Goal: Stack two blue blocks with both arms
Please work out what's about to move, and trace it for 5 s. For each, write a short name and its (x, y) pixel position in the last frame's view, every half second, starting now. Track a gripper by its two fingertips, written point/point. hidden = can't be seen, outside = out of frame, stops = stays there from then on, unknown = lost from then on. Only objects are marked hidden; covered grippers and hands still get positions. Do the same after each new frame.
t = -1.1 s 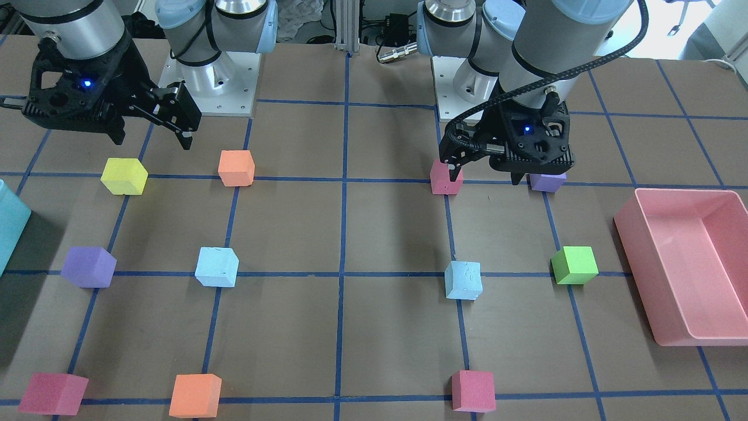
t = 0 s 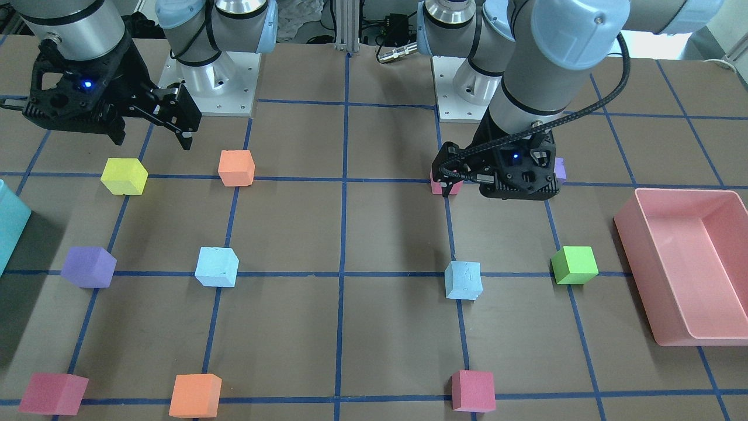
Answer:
light blue block: (217, 267) (217, 267) (217, 267) (217, 267) (217, 267) (217, 267) (219, 271) (224, 276) (271, 274) (318, 271) (341, 270)
robot's left gripper: (500, 195)/(447, 192) (485, 235)/(437, 234) (490, 257)/(445, 256) (485, 271)/(442, 270) (483, 281)/(440, 280) (482, 282)/(440, 281) (476, 284)/(444, 283) (472, 286)/(449, 285) (477, 287)/(455, 287) (486, 284)/(462, 284) (486, 281)/(461, 280)
robot's right gripper: (187, 146)/(125, 141) (194, 160)/(134, 155) (205, 223)/(151, 219) (217, 266)/(168, 263) (231, 262)/(186, 259) (235, 263)/(192, 260) (230, 269)/(200, 267) (239, 275)/(211, 273) (310, 272)/(282, 270) (350, 268)/(324, 266) (352, 267)/(328, 265)

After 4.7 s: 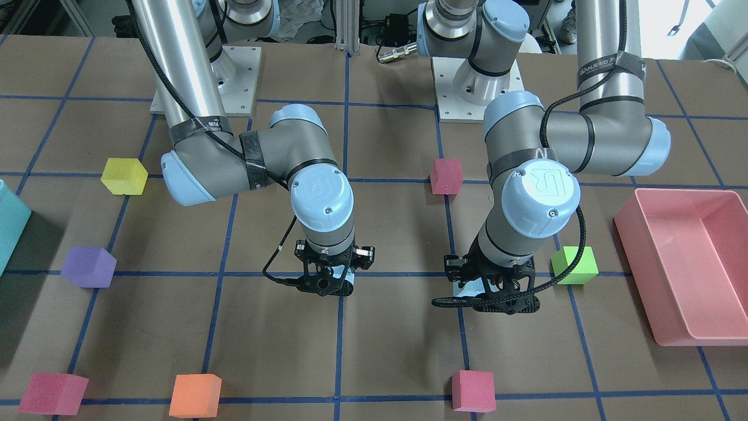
light blue block: (472, 282) (472, 276) (471, 271) (452, 264) (415, 256) (388, 254) (364, 253) (341, 253) stops
robot's left gripper: (486, 283)/(462, 282) (486, 280)/(461, 279) (486, 275)/(461, 274) (474, 271)/(449, 270) (436, 261)/(411, 261) (371, 249)/(347, 249) (354, 256)/(330, 257) (354, 256)/(331, 257) (355, 257)/(331, 258) (365, 255)/(322, 255) (420, 238)/(368, 238)
robot's right gripper: (352, 268)/(326, 265) (353, 267)/(329, 265) (357, 268)/(326, 264) (359, 271)/(316, 266) (310, 263)/(259, 258) (253, 222)/(197, 221) (242, 189)/(188, 188) (229, 179)/(173, 178) (195, 173)/(136, 172) (192, 158)/(132, 156) (197, 150)/(139, 146)

